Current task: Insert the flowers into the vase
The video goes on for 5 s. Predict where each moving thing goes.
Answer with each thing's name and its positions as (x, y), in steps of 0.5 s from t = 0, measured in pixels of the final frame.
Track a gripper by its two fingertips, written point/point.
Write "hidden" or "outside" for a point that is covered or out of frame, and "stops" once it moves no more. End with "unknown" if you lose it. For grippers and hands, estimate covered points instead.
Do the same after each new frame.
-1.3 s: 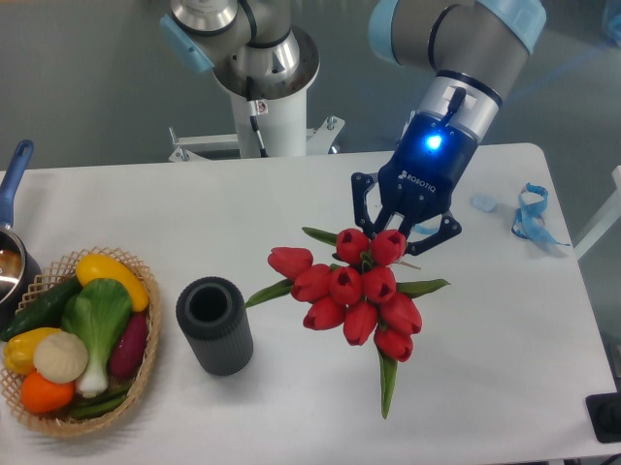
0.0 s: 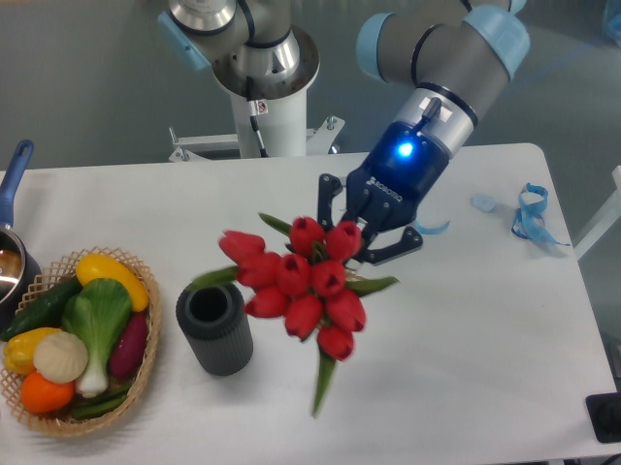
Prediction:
red tulip bouquet: (302, 284) (233, 243) (164, 203) (152, 216) (156, 243) (153, 279) (160, 300) (171, 302) (174, 305) (178, 307) (179, 307)
gripper: (330, 282)/(316, 272) (259, 250)/(248, 239) (179, 227)/(171, 214) (178, 245)/(170, 233) (179, 262)/(171, 249) (184, 297)/(177, 284) (182, 309)/(175, 297) (201, 308)/(194, 296) (207, 315)/(190, 286) (230, 322)/(196, 269) (296, 296)/(255, 255)

